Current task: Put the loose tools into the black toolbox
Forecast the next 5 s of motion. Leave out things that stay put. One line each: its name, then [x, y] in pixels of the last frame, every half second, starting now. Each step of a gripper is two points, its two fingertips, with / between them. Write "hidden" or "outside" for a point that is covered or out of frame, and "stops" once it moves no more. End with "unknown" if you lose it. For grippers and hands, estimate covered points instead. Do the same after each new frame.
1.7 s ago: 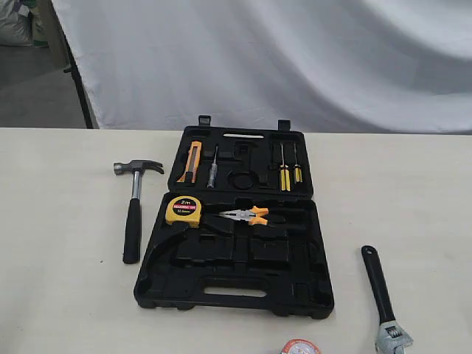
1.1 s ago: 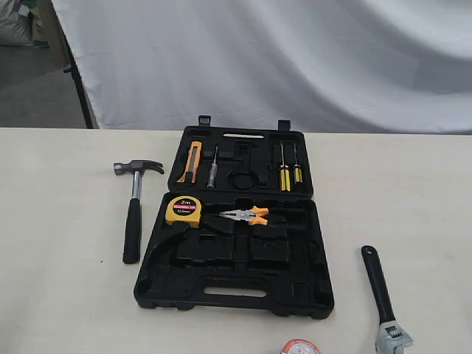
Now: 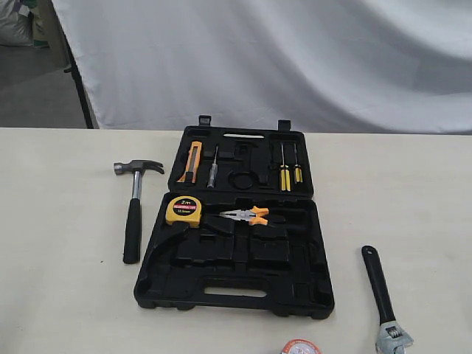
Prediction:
roll of electrical tape: [300, 350] [300, 350] [300, 350] hidden hidden hidden hidden hidden hidden [246, 174] [246, 178]
robot's right gripper: outside [461, 291]/[461, 291] [350, 288]/[350, 288] [277, 338]/[319, 320] outside/[321, 341] outside/[312, 348] outside/[310, 345] [263, 257]/[300, 243] [217, 183]/[246, 169] [224, 177]/[247, 168] [228, 178]/[251, 169]

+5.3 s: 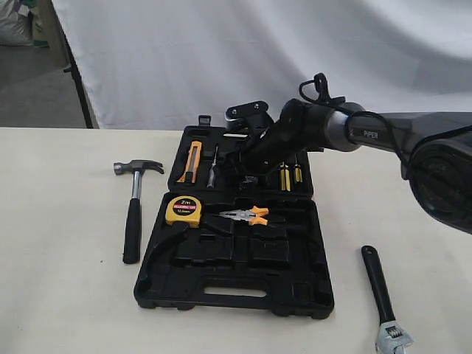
robot's right gripper: [227, 178]/[251, 170] [218, 154]/[257, 142] [238, 151]/[239, 151] [241, 177]/[241, 177] [248, 123]/[248, 122] [340, 130]/[341, 130] [432, 294]/[432, 294] [402, 288]/[429, 280] [372, 296]/[415, 288] [376, 315]/[396, 314] [382, 308]/[402, 309]

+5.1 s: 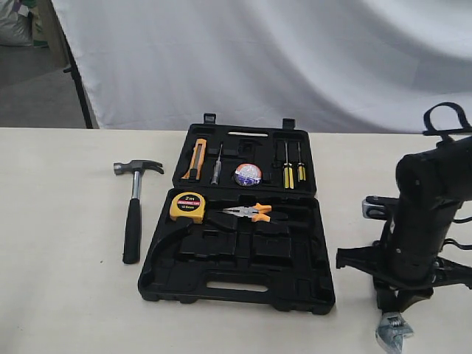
black-handled adjustable wrench: [388, 300] [414, 276] [396, 229] [326, 201] [258, 191] [260, 186] [244, 204] [237, 205] [240, 203] [245, 208] [249, 215]
robot's right gripper: [389, 305]/[408, 307] [417, 291]/[436, 298] [399, 228]/[417, 237] [275, 196]/[290, 203] [248, 191]/[262, 199] [244, 177]/[254, 190] [218, 196]/[223, 212] [218, 189]/[221, 205] [222, 187]/[223, 203] [231, 202]/[230, 218] [232, 206]/[233, 222]

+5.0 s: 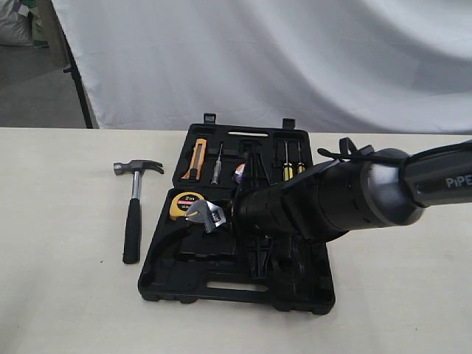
black-handled adjustable wrench: [249, 215] [254, 214] [258, 213] [266, 209] [266, 209] [262, 209] [256, 210] [255, 209] [256, 209] stops
robot's right gripper: [232, 206]/[233, 222] [235, 204]/[236, 220] [240, 200]/[242, 216] [249, 194]/[252, 210] [246, 190]/[251, 205] [248, 197]/[247, 214] [234, 197]/[234, 214] [240, 195]/[241, 212] [243, 194]/[246, 210] [239, 187]/[244, 203] [242, 193]/[246, 209]

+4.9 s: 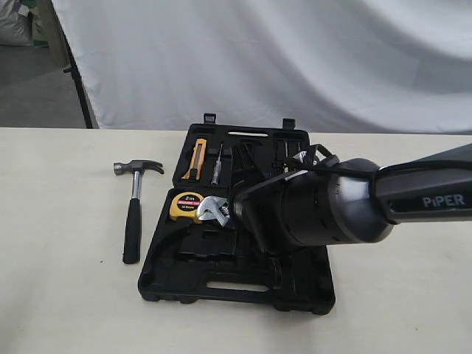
black-handled adjustable wrench: [257, 212] [257, 212] [257, 211] [257, 212] [256, 220] [256, 228] [255, 234] stops
robot's right gripper: [242, 193]/[246, 209] [238, 187]/[245, 203] [238, 187]/[245, 202] [236, 189]/[242, 204] [237, 208]/[244, 227] [236, 200]/[246, 223] [204, 176]/[204, 176] [213, 103]/[213, 103] [276, 194]/[276, 194] [248, 201]/[252, 196] [240, 220]/[254, 185]

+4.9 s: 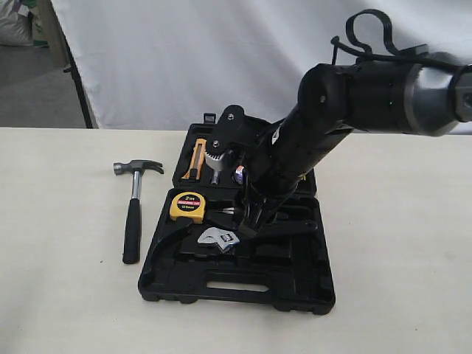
black-handled adjustable wrench: [255, 234] [255, 234] [255, 234] [256, 233] [256, 229] [248, 217] [250, 219] [255, 220] [257, 226] [258, 230] [255, 232]
robot's right gripper: [240, 220]/[254, 186] [235, 228]/[245, 195] [240, 242]/[245, 209] [245, 251]/[247, 218] [247, 243]/[247, 229] [234, 226]/[238, 213] [235, 228]/[239, 215] [241, 231]/[244, 218] [245, 239]/[248, 226] [241, 251]/[246, 221] [236, 229]/[242, 198]

